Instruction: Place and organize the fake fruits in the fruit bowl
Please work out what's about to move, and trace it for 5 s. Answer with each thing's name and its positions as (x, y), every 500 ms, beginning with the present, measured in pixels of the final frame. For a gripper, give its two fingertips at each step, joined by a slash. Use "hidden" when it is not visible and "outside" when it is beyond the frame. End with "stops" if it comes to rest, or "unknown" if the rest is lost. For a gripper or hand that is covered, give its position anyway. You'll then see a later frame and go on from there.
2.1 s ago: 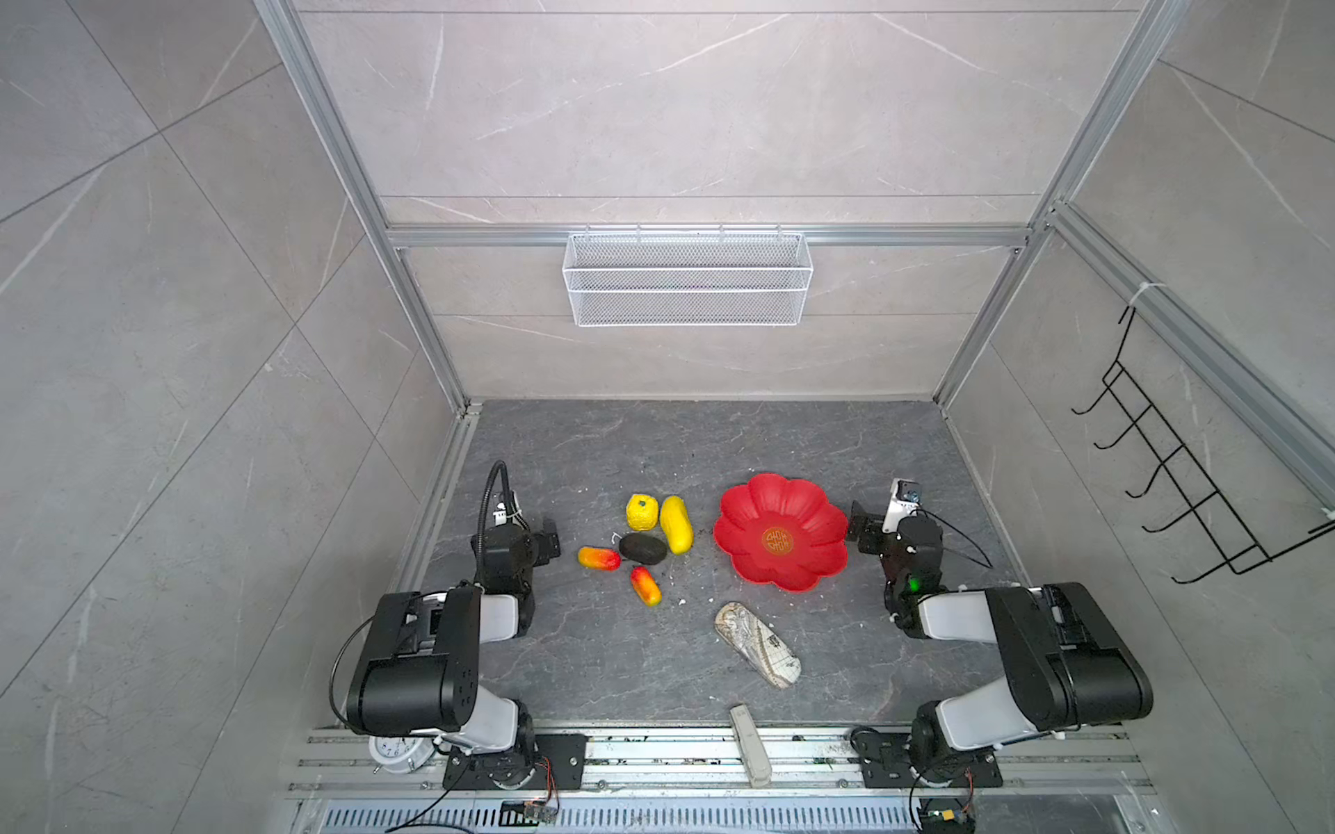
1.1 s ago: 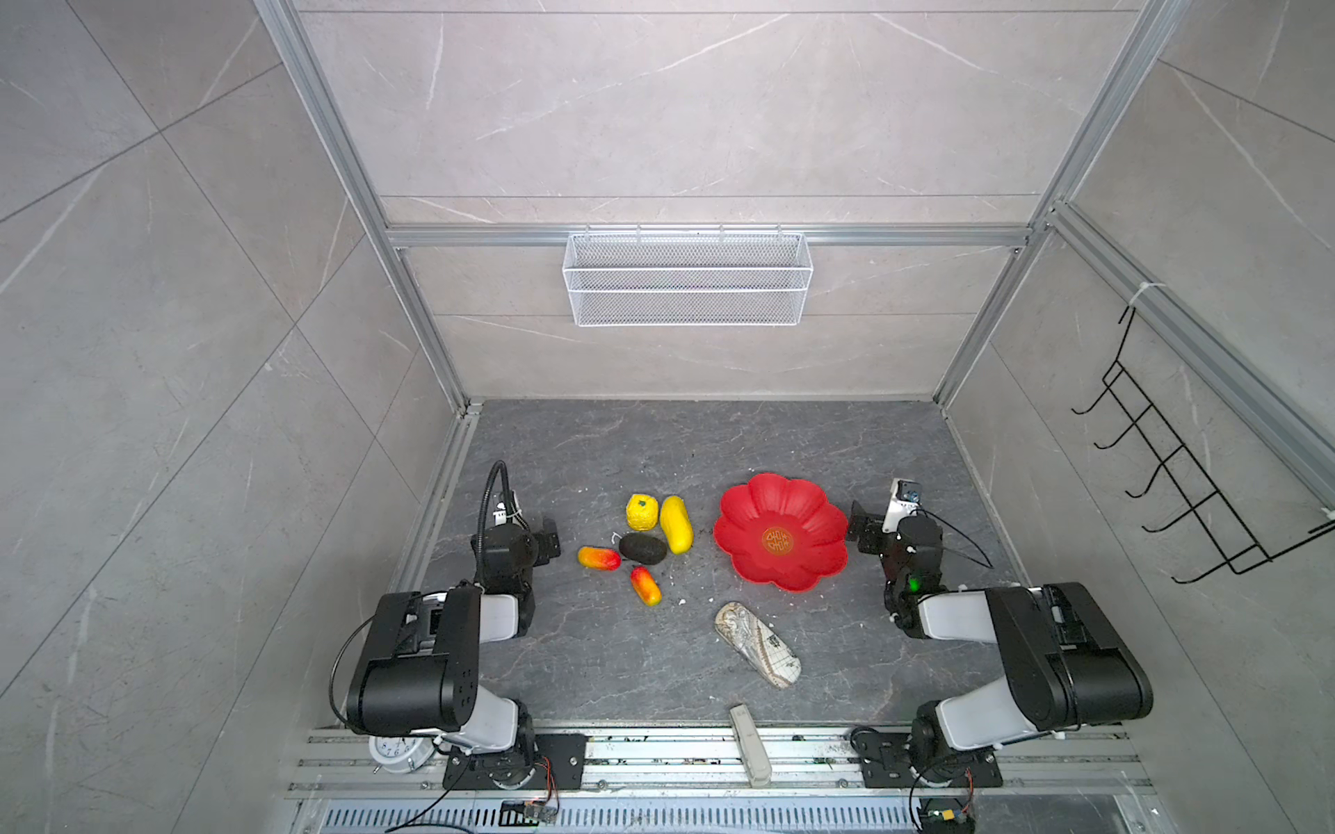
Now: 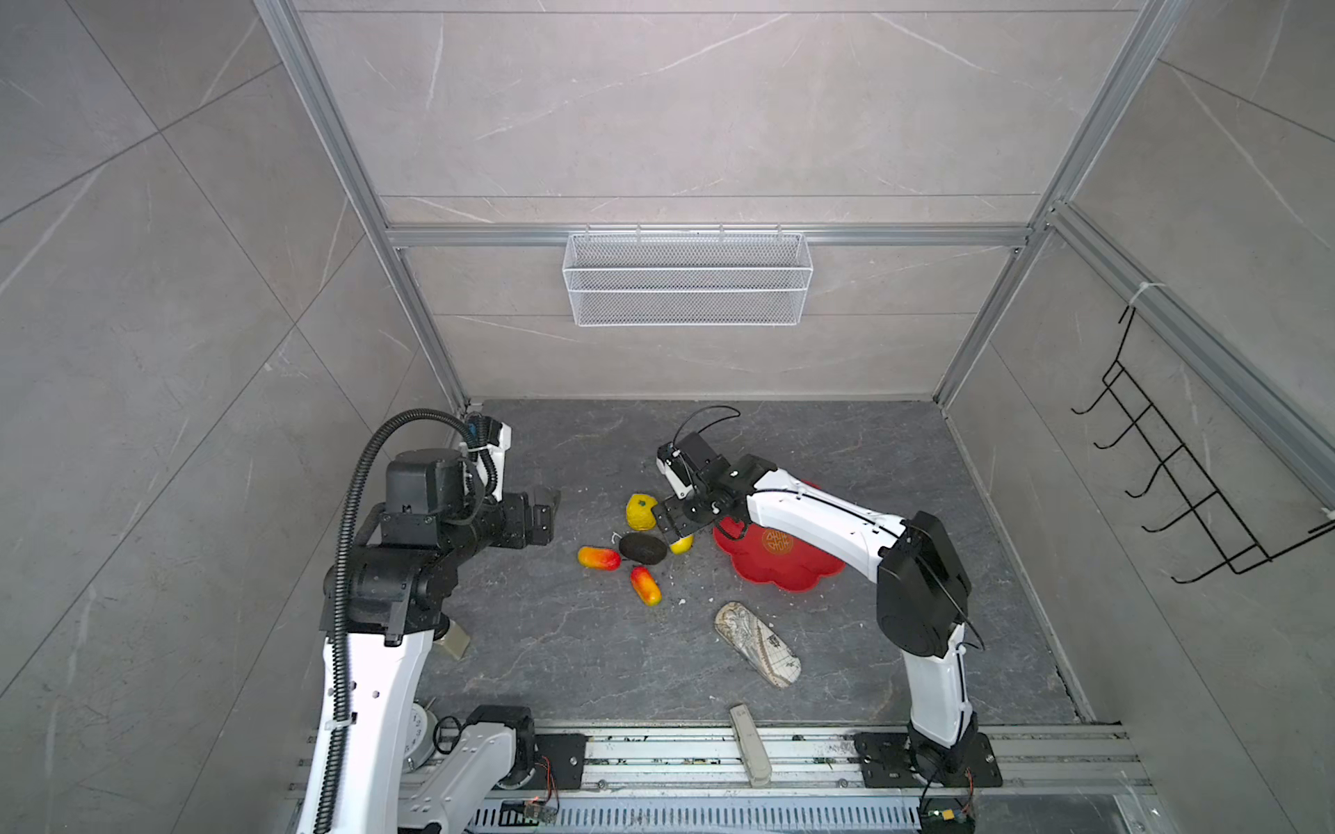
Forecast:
long yellow fruit: (676, 523) (676, 525) (683, 519) (722, 484) (784, 508) (793, 528) (795, 534) (797, 536) (797, 536) (797, 536) hidden
robot's right gripper: (662, 525)/(702, 503) (651, 516)/(683, 500) (665, 518)/(681, 510) (713, 472)/(726, 467) (788, 497)/(800, 494) (790, 523)/(801, 520) (788, 525)/(803, 521) (777, 510)/(827, 497) (671, 508)/(713, 481) (613, 499)/(653, 478) (625, 512)/(651, 498)

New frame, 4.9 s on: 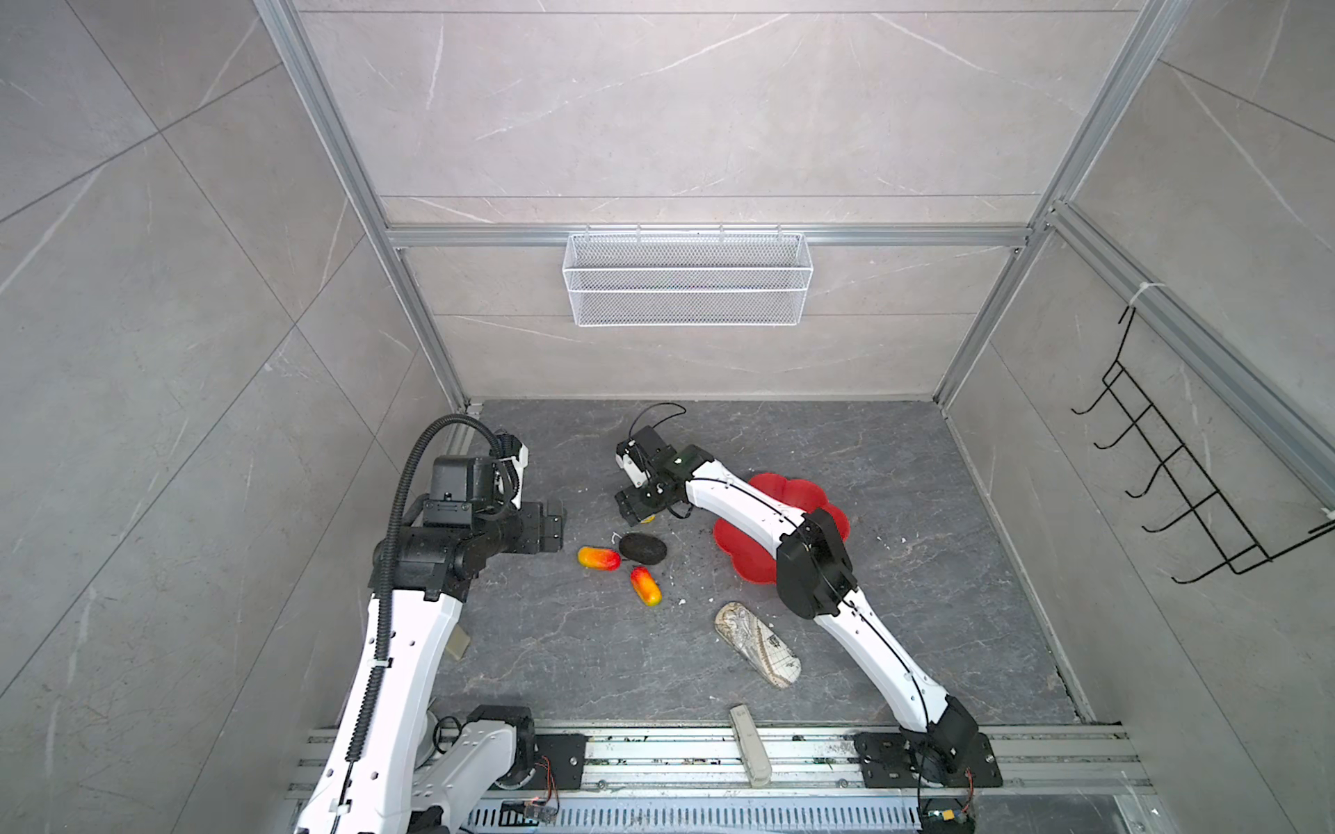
yellow apple: (643, 507) hidden hidden hidden hidden (761, 523) hidden hidden (761, 519) stops
dark avocado: (643, 548) (643, 548) (643, 548) (643, 548) (643, 548) (643, 548) (643, 548) (643, 548) (645, 548) (657, 545) (756, 524)
robot's right gripper: (623, 513)/(653, 497) (636, 497)/(661, 482) (745, 495)/(773, 484) (746, 515)/(773, 505) (746, 521)/(773, 511) (736, 507)/(779, 490) (648, 538)/(683, 500) (632, 561)/(656, 534) (630, 554)/(648, 535) (642, 546)/(656, 532) (746, 504)/(765, 493)

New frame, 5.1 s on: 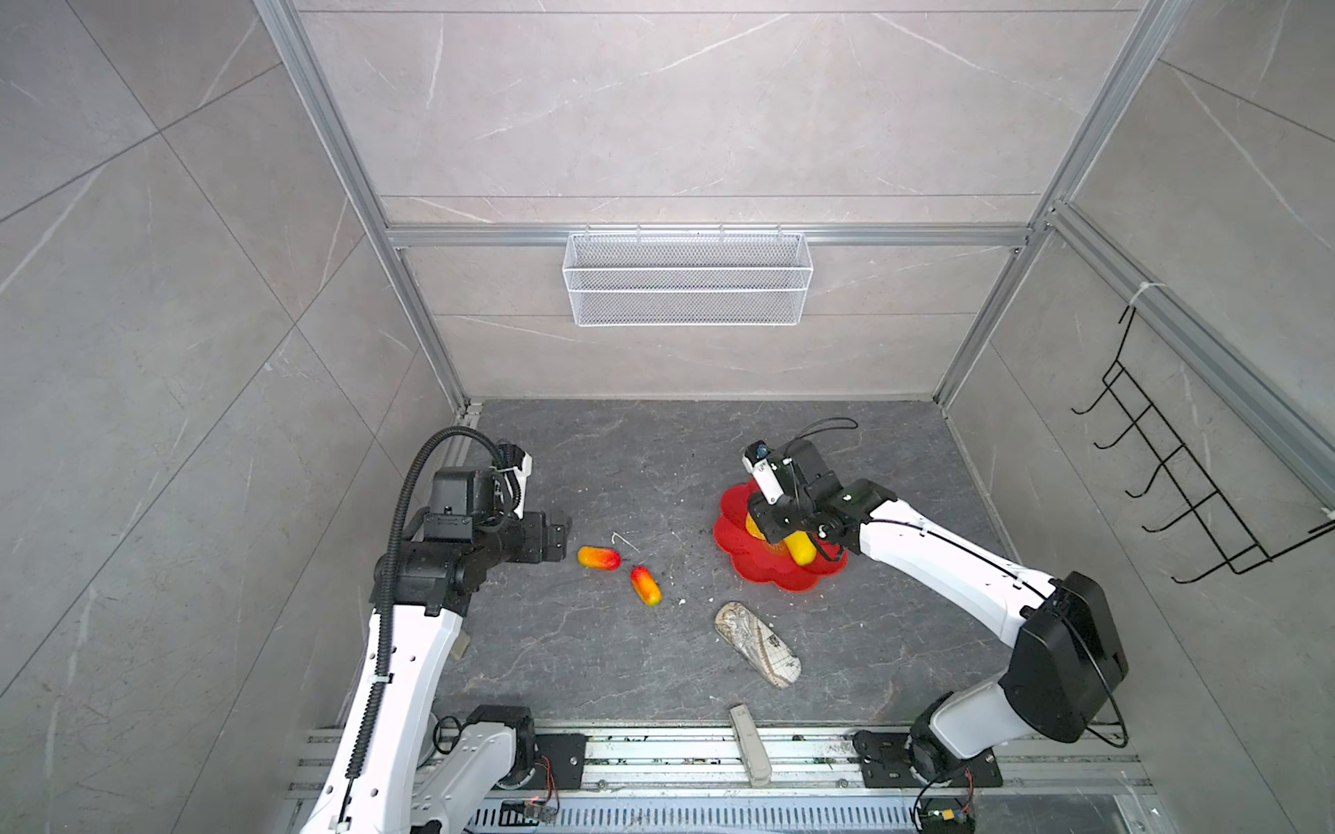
dark avocado: (770, 521) (777, 548) (776, 552) (776, 550) hidden hidden hidden (776, 550) stops
red-orange mango: (647, 586) (647, 586) (647, 586) (647, 586) (647, 586) hidden hidden hidden hidden hidden (745, 546)
robot's right gripper: (754, 515)/(772, 504) (761, 552)/(778, 541) (762, 556)/(778, 545) (751, 544)/(794, 515) (636, 583)/(672, 543) (629, 597)/(656, 571) (639, 589)/(651, 578) (726, 511)/(740, 504) (736, 543)/(749, 536) (731, 550)/(758, 534) (692, 538)/(730, 501)

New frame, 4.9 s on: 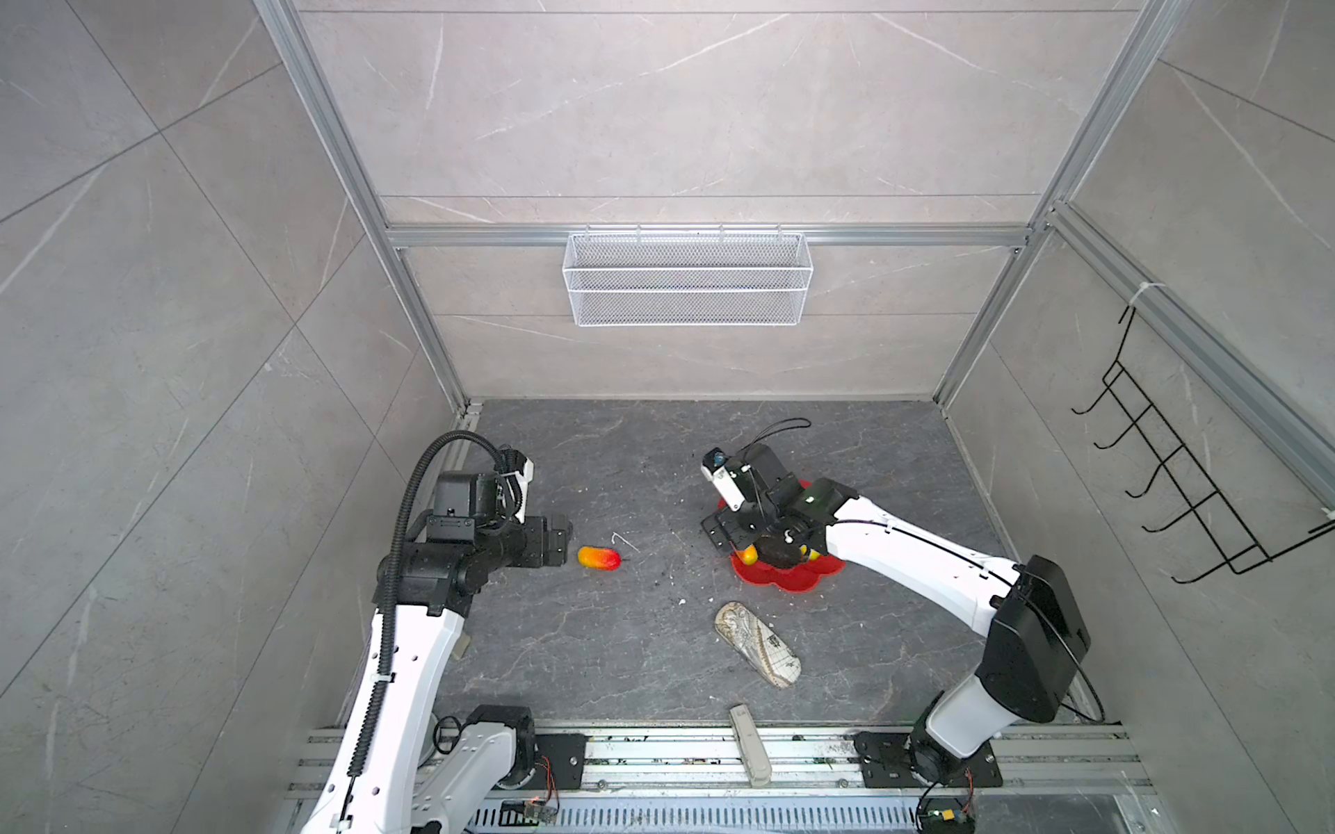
red-orange mango: (599, 557) (599, 557) (599, 557) (661, 542) hidden hidden hidden (797, 569) stops
robot's left gripper: (510, 527)/(570, 529) (509, 528)/(569, 531) (509, 528)/(569, 531) (509, 528)/(569, 531) (517, 521)/(575, 524) (517, 520)/(575, 523) (517, 519)/(575, 522) (511, 499)/(570, 498) (493, 529)/(547, 520) stops
robot's right gripper: (707, 531)/(748, 498) (597, 574)/(622, 533) (592, 569)/(602, 552) (659, 548)/(664, 541) (772, 569)/(777, 560) (787, 574)/(791, 563) (777, 578)/(801, 527) (829, 507)/(885, 489) (857, 516)/(911, 521) stops

